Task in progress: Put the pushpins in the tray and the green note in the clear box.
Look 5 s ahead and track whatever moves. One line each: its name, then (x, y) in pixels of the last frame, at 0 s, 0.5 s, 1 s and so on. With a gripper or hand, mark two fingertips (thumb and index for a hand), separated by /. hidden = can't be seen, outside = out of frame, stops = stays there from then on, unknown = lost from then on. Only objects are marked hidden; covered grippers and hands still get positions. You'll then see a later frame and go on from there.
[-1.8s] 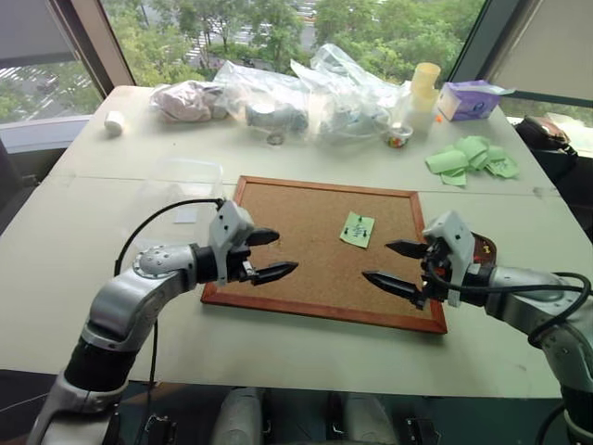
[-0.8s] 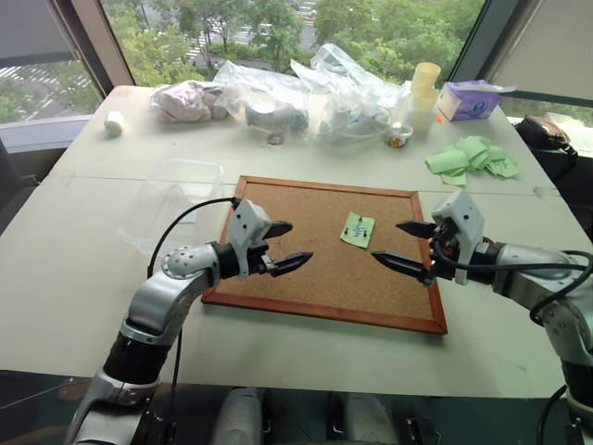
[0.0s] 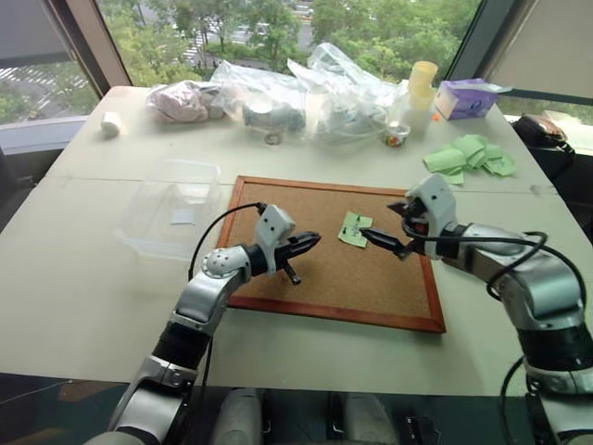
dark pushpin: (358, 219) (357, 219) (356, 220) (367, 222) (421, 233) (452, 243) hidden (457, 239) stops
left gripper: (322, 237)/(316, 234) (320, 239)/(315, 235) (319, 240)/(314, 237) (318, 241)/(313, 239) (317, 243)/(312, 240) (316, 244)/(312, 242) stops
right gripper: (359, 231)/(386, 206) (357, 226)/(376, 210) (355, 222)/(365, 214) (364, 221)/(369, 218) (418, 232)/(423, 230) (449, 243)/(455, 240) (443, 233)/(457, 232) (391, 227)/(410, 223) (347, 229)/(359, 223) (346, 232)/(358, 226) (354, 234)/(358, 231)

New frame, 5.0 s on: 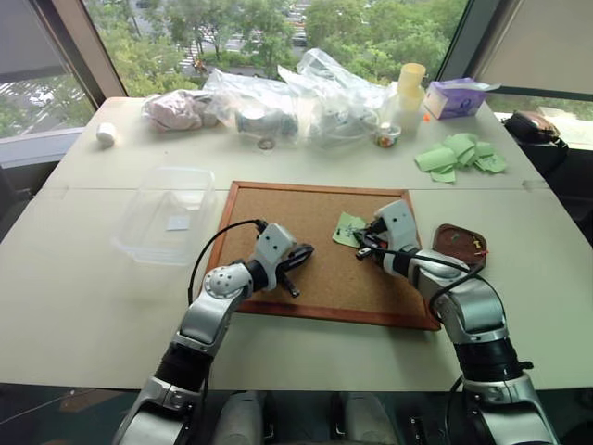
green note: (349, 231) (350, 231) (351, 232) (351, 232) (351, 232) (351, 232) (351, 232) (353, 224) (358, 205) (352, 213) (346, 221)
dark pushpin: (454, 238) (455, 239) (455, 240) (456, 240) (456, 240) hidden (471, 244) (469, 243) hidden hidden hidden
dark pushpin: (357, 234) (399, 236) (441, 239) (460, 244) (451, 248) hidden (469, 249) (467, 248) hidden hidden hidden
dark pushpin: (338, 232) (339, 232) (340, 233) (341, 234) (341, 234) (341, 234) (341, 234) (342, 227) (344, 212) (338, 222) (331, 231)
left gripper: (314, 248)/(309, 245) (315, 249)/(311, 246) (316, 250)/(312, 247) (317, 250)/(312, 248) (317, 250)/(312, 248) (317, 250)/(313, 248) (317, 250)/(312, 247) (314, 250)/(310, 247) (314, 249)/(310, 246) (325, 238)/(322, 235) (336, 227)/(334, 224)
right gripper: (354, 234)/(358, 231) (396, 236)/(400, 233) (439, 239)/(443, 236) (458, 243)/(463, 240) (439, 235)/(454, 233) (395, 222)/(420, 218) (339, 229)/(359, 223) (332, 227)/(344, 223) (341, 211)/(345, 209) (334, 221)/(338, 218) (328, 231)/(331, 227)

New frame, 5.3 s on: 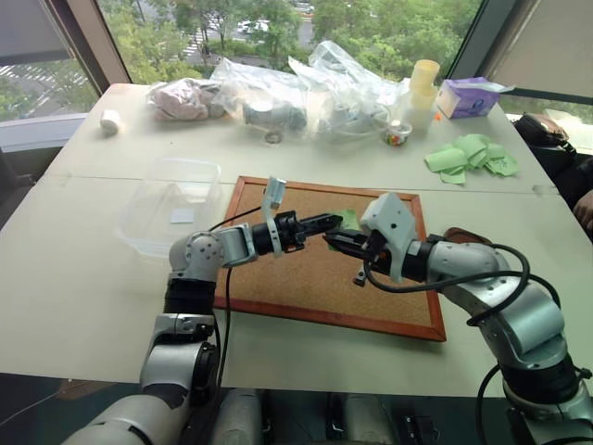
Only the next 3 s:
green note: (342, 225) (339, 222) (334, 216) (329, 208) (314, 188) (215, 188) (173, 215)
dark pushpin: (327, 236) (373, 241) (430, 246) (462, 251) hidden hidden hidden
left gripper: (342, 221)/(341, 217) (339, 214)/(337, 211) (334, 205)/(331, 202) (328, 195)/(325, 192) (314, 176)/(310, 173) (213, 156)/(205, 156) (227, 184)/(212, 184)
right gripper: (323, 237)/(327, 233) (369, 241)/(374, 237) (427, 245)/(432, 242) (454, 244)/(465, 241) (428, 222)/(457, 220) (371, 218)/(395, 205) (354, 222)/(377, 207)
human hand: (575, 213)/(583, 227) (576, 213)/(583, 227) (576, 213)/(584, 227) (575, 213)/(582, 227) (574, 211)/(581, 225) (573, 209)/(581, 223) (569, 203)/(578, 219)

